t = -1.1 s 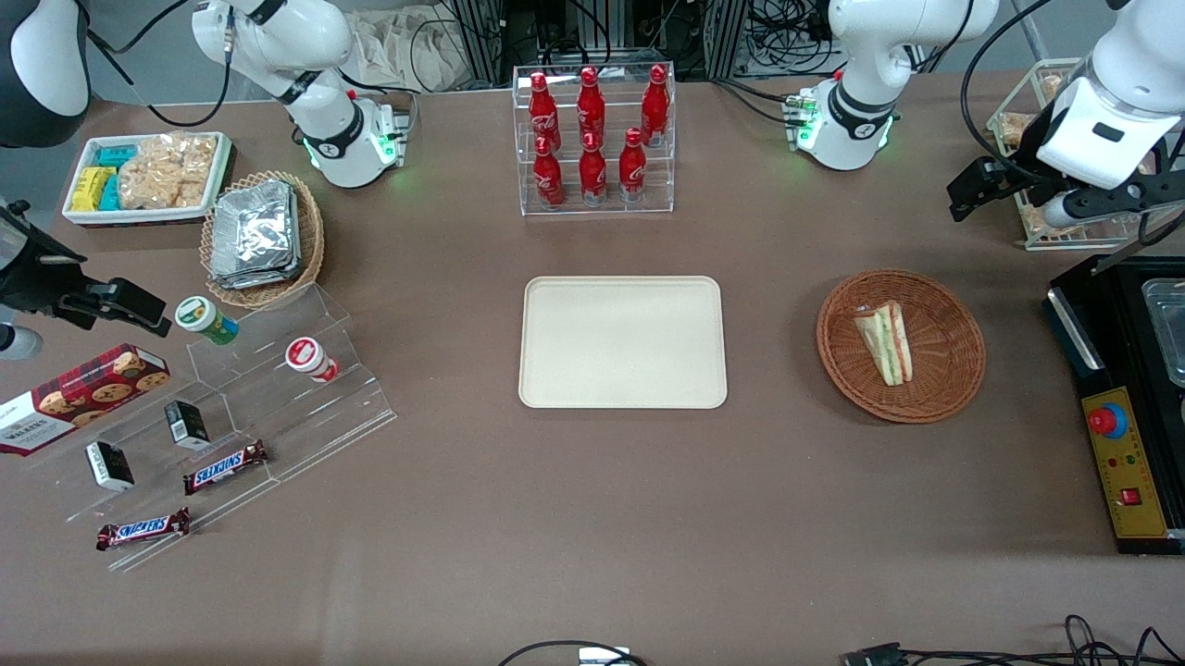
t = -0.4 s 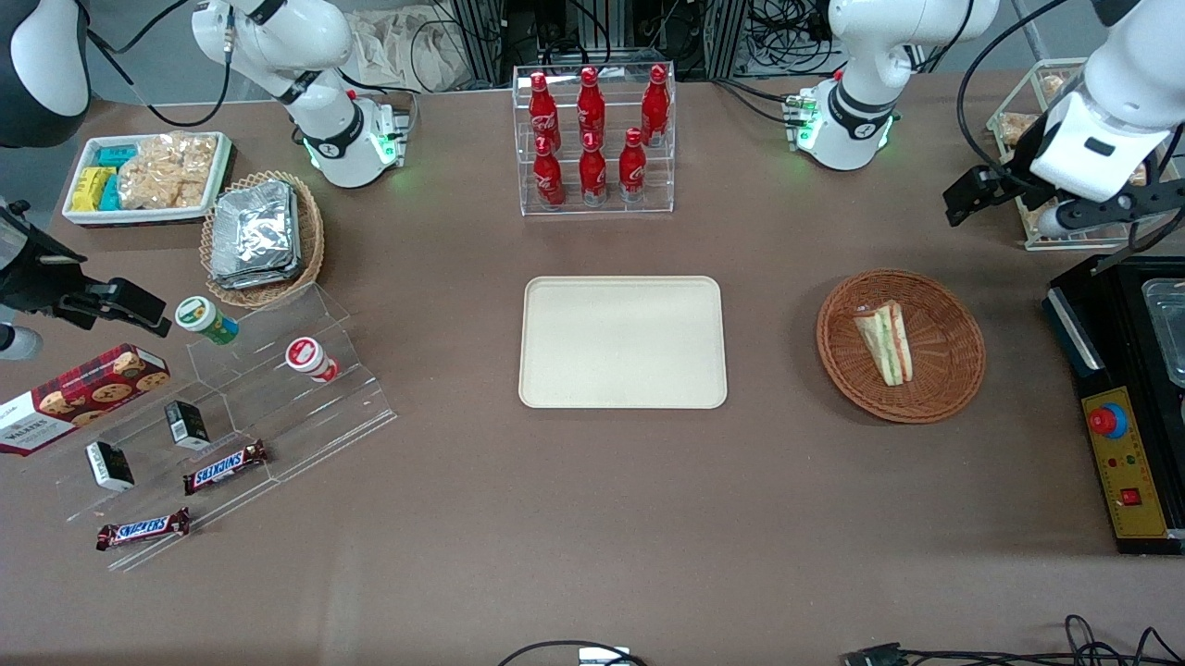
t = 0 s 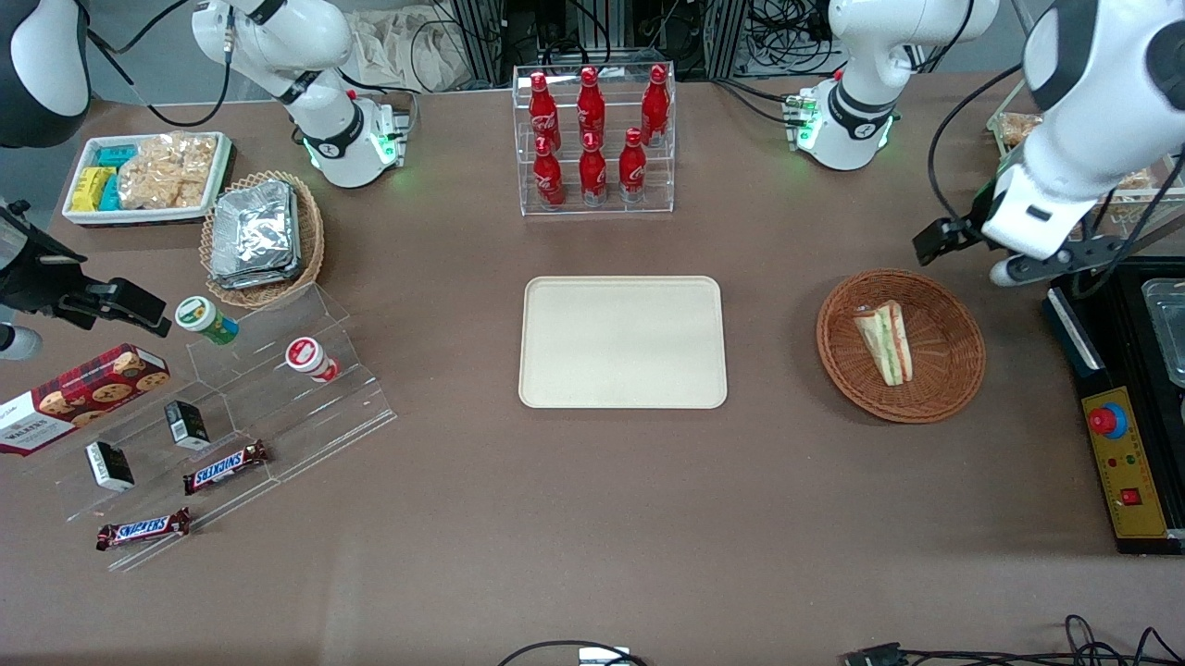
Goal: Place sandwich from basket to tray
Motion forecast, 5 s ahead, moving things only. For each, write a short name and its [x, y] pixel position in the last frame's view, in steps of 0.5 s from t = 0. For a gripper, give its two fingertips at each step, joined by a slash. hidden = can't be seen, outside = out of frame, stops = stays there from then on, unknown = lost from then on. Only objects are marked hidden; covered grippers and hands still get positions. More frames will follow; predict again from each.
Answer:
wrapped triangular sandwich: [885, 342] [885, 342] [885, 342] [885, 342] [885, 342] [903, 334] [948, 305] [997, 262] [837, 271] [696, 287] [697, 324]
gripper: [923, 261]/[985, 245] [876, 308]/[928, 294] [852, 331]/[900, 320] [860, 332]/[905, 321] [873, 331]/[889, 327] [884, 329]/[892, 327] [964, 270]/[974, 268] [992, 233]/[1005, 231] [739, 202]/[751, 200] [679, 245]/[690, 244] [685, 298]/[694, 297]

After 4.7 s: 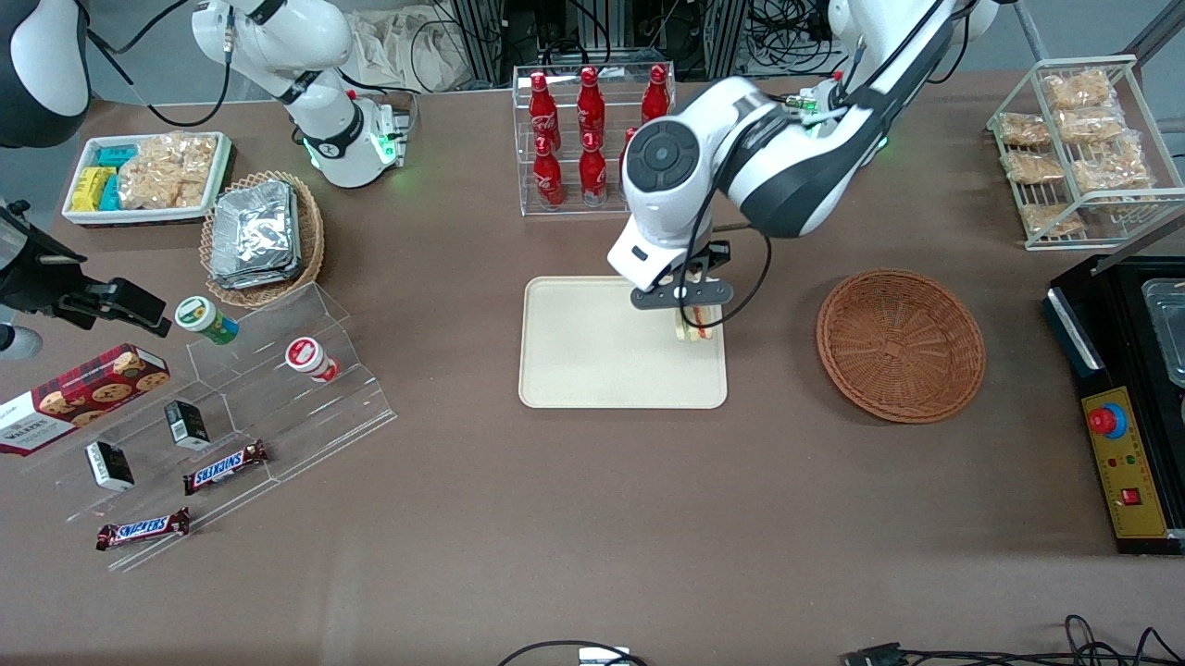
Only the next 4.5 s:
wrapped triangular sandwich: [696, 311] [698, 333] [696, 338] [689, 336] stops
gripper: [681, 277]/[690, 276] [689, 309]/[698, 309] [684, 318]/[692, 318] [677, 321]/[700, 321] [665, 319]/[713, 319] [665, 326]/[713, 325] [685, 313]/[742, 305] [878, 275]/[945, 260] [993, 259]/[1063, 248] [1007, 257]/[1081, 247]

